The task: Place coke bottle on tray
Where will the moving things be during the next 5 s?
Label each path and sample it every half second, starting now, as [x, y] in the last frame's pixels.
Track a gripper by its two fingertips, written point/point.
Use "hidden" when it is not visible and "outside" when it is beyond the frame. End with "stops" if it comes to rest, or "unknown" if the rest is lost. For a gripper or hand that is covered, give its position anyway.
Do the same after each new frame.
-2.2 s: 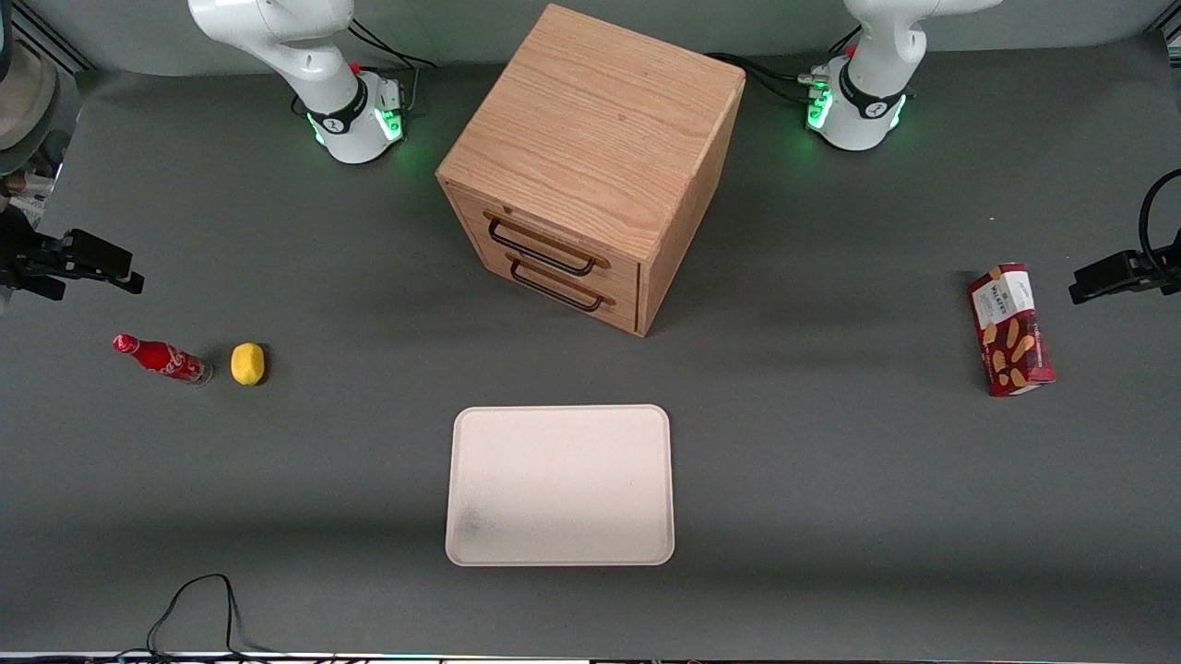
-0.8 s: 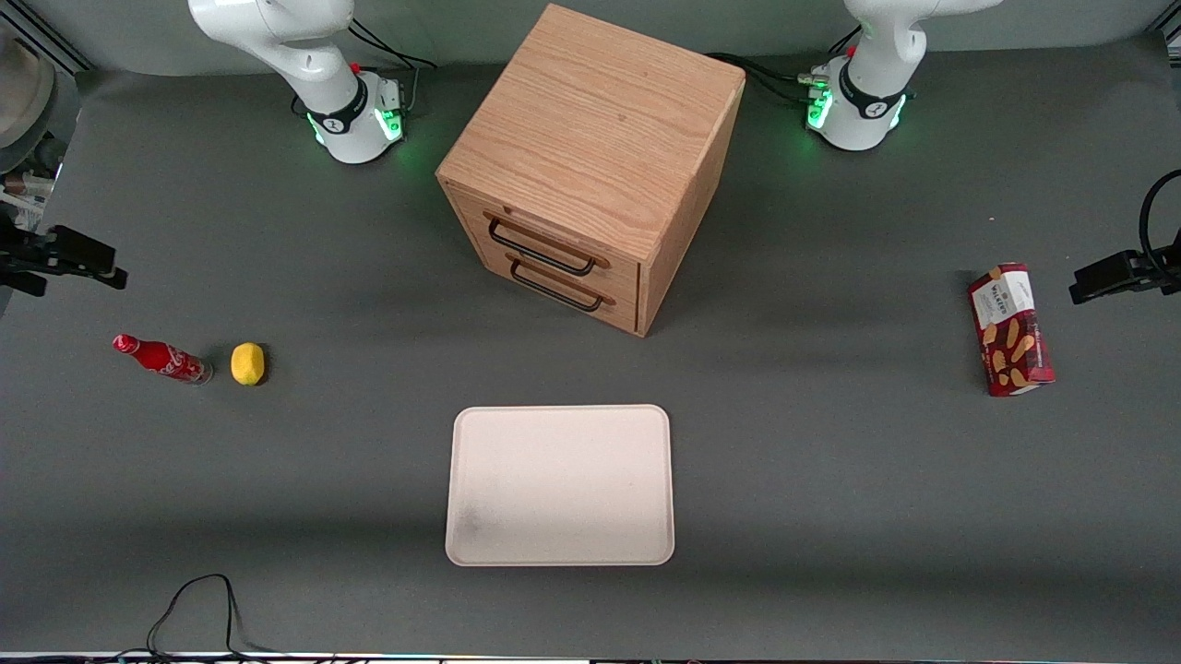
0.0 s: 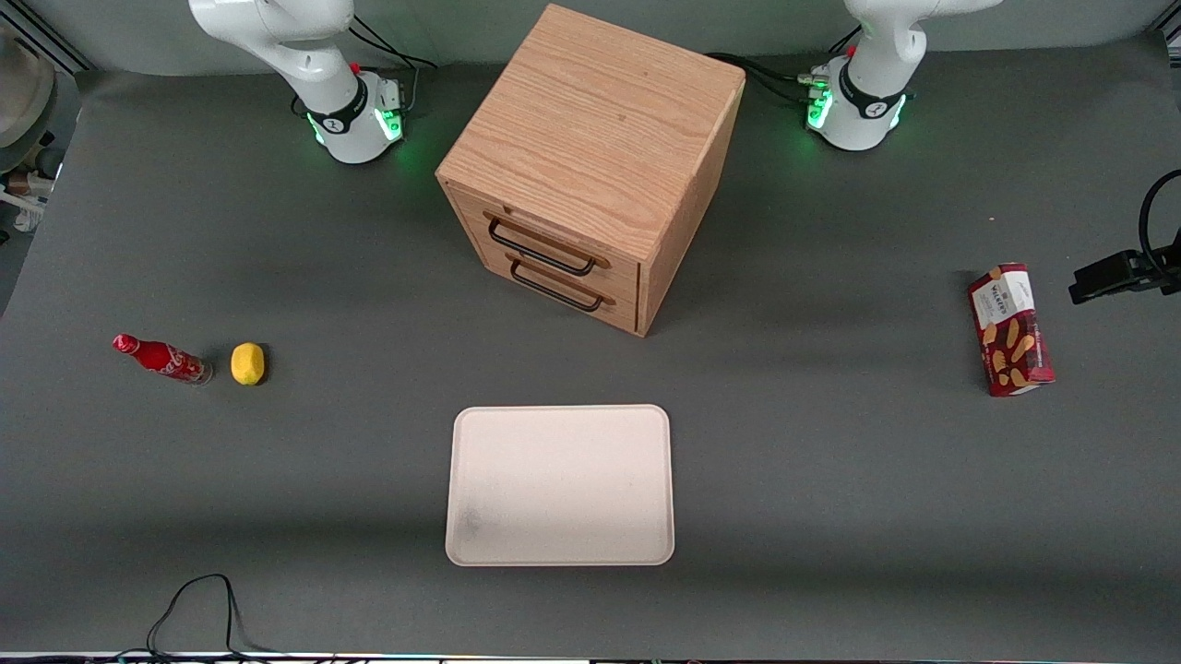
red coke bottle: [166, 360] [166, 360] [166, 360] [166, 360] [166, 360] [166, 360] [166, 360] [149, 363] [122, 360] [37, 327] [122, 360]
gripper: outside outside/[14, 266] [24, 317]/[86, 303] [73, 338]/[129, 322] [97, 357]/[149, 341] [110, 357]/[161, 342] [119, 358]/[162, 345] [134, 357]/[153, 351] [83, 361]/[104, 352] outside outside/[8, 315]

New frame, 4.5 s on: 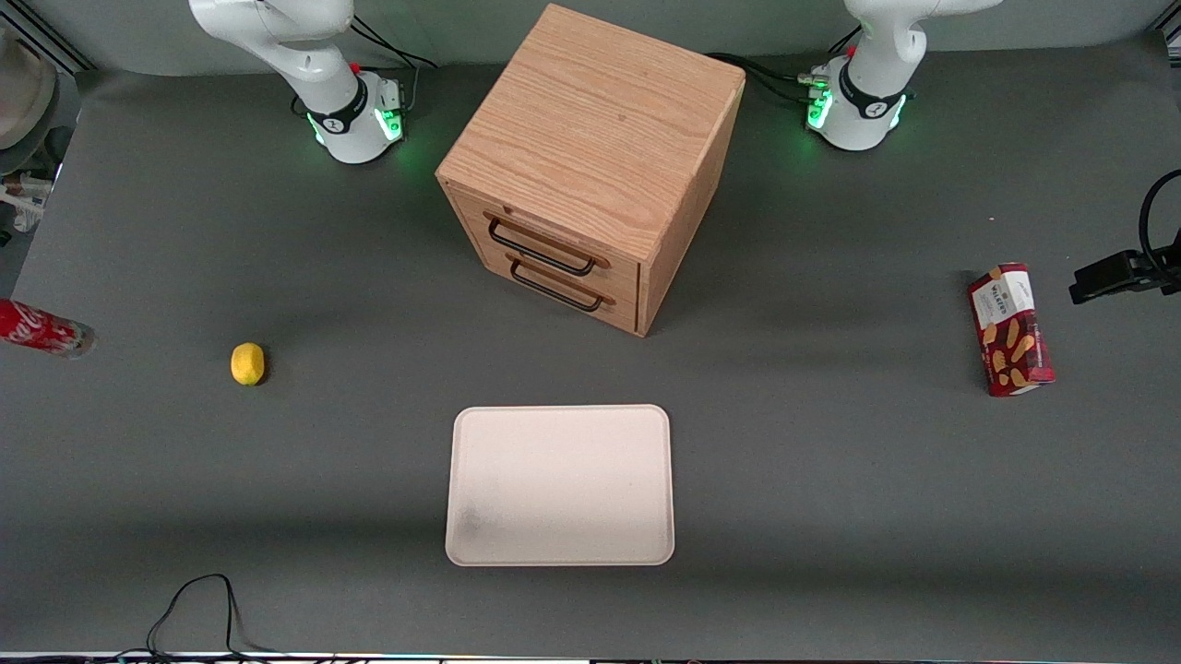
red coke bottle: [35, 326] [121, 359] [206, 392] [290, 420] [374, 448] [454, 479] [475, 507] [477, 515] stops
gripper: outside outside/[5, 314] [162, 390]/[189, 377] [320, 405]/[347, 395] [377, 415]/[404, 408] [426, 475]/[450, 469] [451, 504]/[473, 499] [448, 512]/[479, 504] [411, 491]/[472, 479] [300, 384]/[373, 377] [127, 278]/[197, 273]

